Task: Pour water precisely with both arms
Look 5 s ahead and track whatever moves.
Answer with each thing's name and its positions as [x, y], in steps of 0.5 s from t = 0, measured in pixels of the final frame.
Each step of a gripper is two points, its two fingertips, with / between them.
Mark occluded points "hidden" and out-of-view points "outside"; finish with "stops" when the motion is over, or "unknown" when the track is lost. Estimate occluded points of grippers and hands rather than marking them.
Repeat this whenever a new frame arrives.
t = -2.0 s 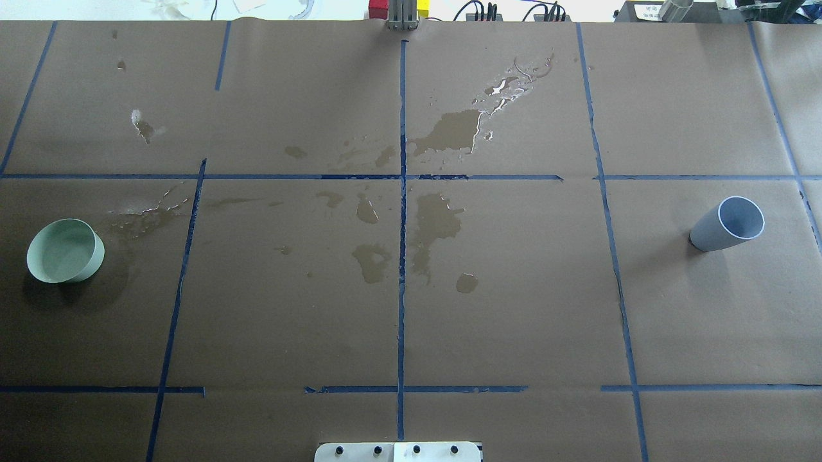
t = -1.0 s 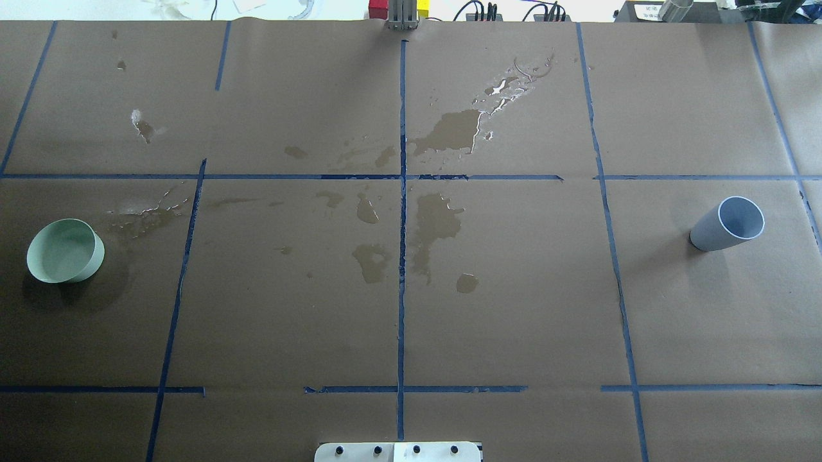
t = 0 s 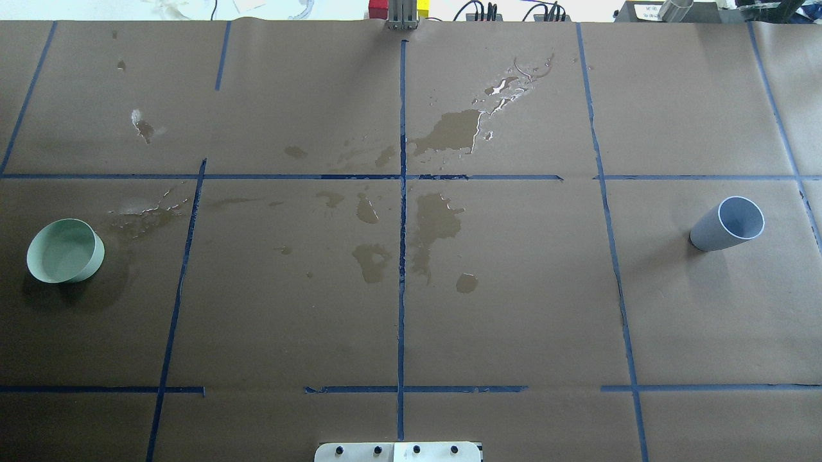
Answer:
pale green bowl: [66, 250] [66, 250] [66, 250] [66, 250] [66, 250] [66, 250] [66, 250] [66, 250] [76, 244] [115, 228] [183, 213]
robot's left gripper: outside outside outside outside/[0, 241] outside/[44, 244] [7, 253]/[53, 247] [10, 257]/[48, 252] [27, 258]/[47, 255] [46, 251]/[48, 251] [84, 233]/[86, 233] [160, 219]/[161, 219]

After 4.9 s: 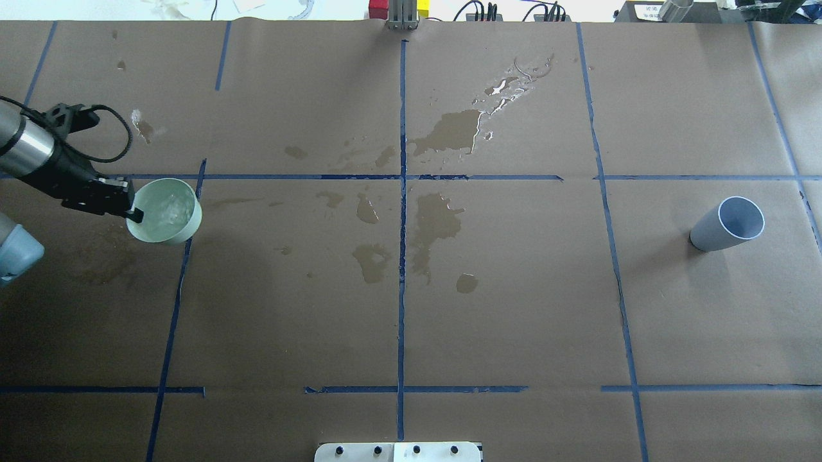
pale green bowl: [164, 212] [251, 218] [327, 229] [393, 237] [407, 239] stops
robot's left gripper: [139, 218]/[141, 218] [226, 226]/[227, 226] [314, 241]/[315, 241] [363, 245]/[365, 245] [378, 247]/[380, 247] [369, 245]/[387, 243] [349, 232]/[395, 222] [327, 234]/[374, 224] [321, 237]/[367, 226] stops
robot's right gripper: outside outside outside outside outside outside outside outside [767, 240]/[807, 228] [736, 256]/[780, 245] [726, 262]/[775, 253]

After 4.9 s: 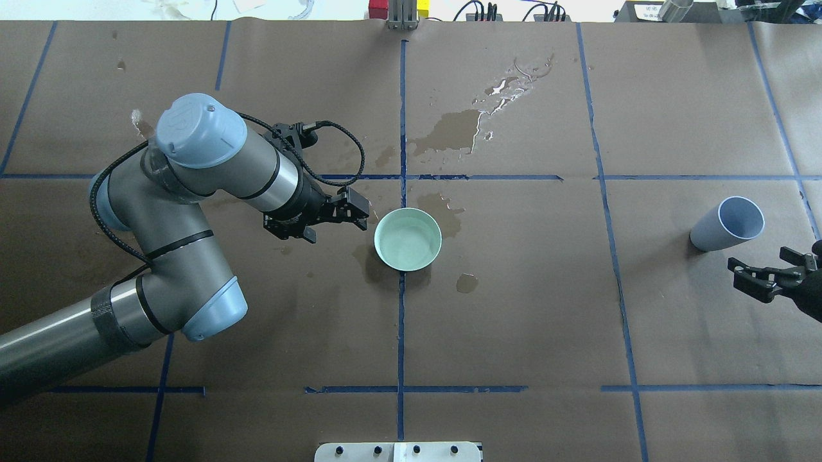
tall blue cup: [727, 225] [727, 225] [727, 225] [727, 225] [727, 225] [727, 225] [727, 225] [726, 222] [725, 220] [724, 218] [702, 206]
robot's left gripper: [317, 238]/[363, 227] [311, 241]/[357, 229] [308, 241]/[355, 229] [308, 241]/[355, 229] [308, 240]/[355, 228] [308, 238]/[355, 226] [308, 238]/[354, 225] [303, 239]/[349, 227] stops
robot's right gripper: [728, 262]/[776, 252] [722, 257]/[771, 252] [709, 243]/[759, 240] [699, 239]/[747, 236] [693, 239]/[741, 237] [692, 237]/[739, 235] [698, 229]/[747, 228] [693, 222]/[741, 222] [698, 220]/[746, 219] [695, 215]/[738, 215] [678, 196]/[720, 191]

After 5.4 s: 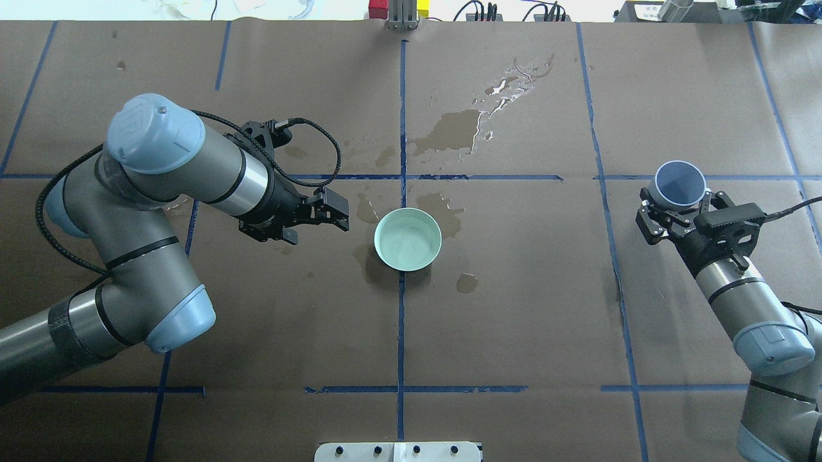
tall blue cup: [672, 191] [618, 176] [526, 185] [487, 194] [471, 206] stops
robot's right gripper: [643, 189]/[685, 180] [588, 177]/[631, 166] [503, 184]/[546, 171] [462, 195]/[505, 178] [450, 210]/[488, 188] [445, 215]/[475, 188] [450, 216]/[472, 187] [454, 216]/[468, 185] [458, 218]/[466, 187] [460, 218]/[461, 187] [463, 217]/[459, 187]

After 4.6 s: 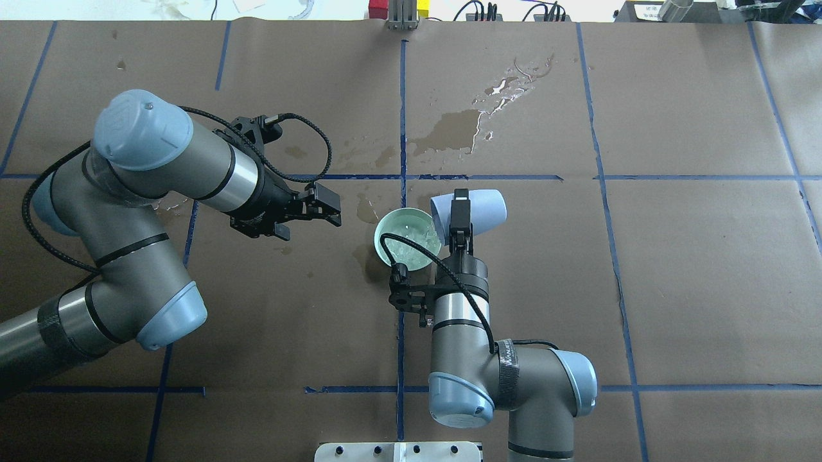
tall blue cup: [469, 212] [469, 211] [468, 210] [466, 210] [477, 210] [512, 212] [567, 218] [629, 221] [692, 218] [730, 226] [740, 230]
robot's right gripper: [460, 218]/[460, 187] [463, 217]/[458, 187] [460, 216]/[461, 185] [451, 213]/[468, 184] [456, 209]/[489, 187] [492, 210]/[534, 194] [537, 216]/[585, 209] [601, 217]/[647, 217] [660, 208]/[704, 212] [701, 219]/[743, 224] [711, 224]/[752, 229]

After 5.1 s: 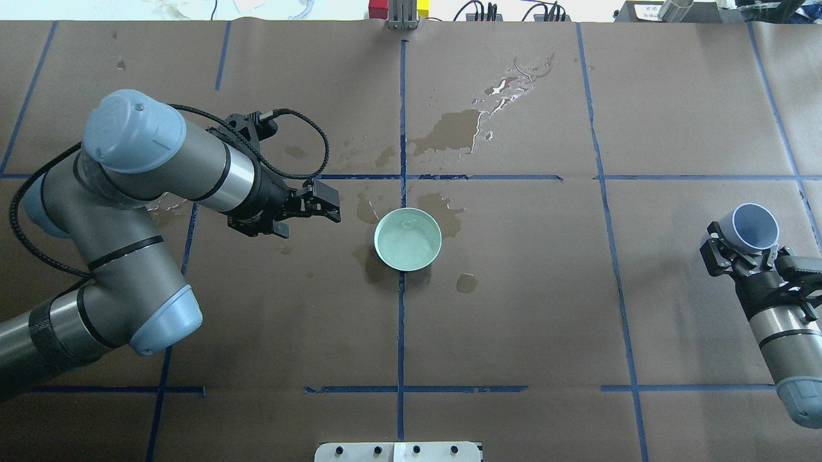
robot's left gripper: [290, 232]/[337, 218] [287, 233]/[334, 219] [287, 233]/[334, 219] [287, 234]/[334, 220] [287, 234]/[334, 220] [288, 235]/[335, 221] [294, 241]/[341, 226] [313, 252]/[359, 237] [336, 256]/[382, 241] [348, 250]/[391, 236] [354, 253]/[391, 242]
robot's right gripper: [711, 224]/[752, 228] [712, 219]/[753, 224] [710, 218]/[750, 224] [706, 219]/[754, 225] [712, 212]/[760, 217] [719, 200]/[768, 205] [735, 192]/[786, 196] [758, 171]/[813, 173] [793, 151]/outside outside outside

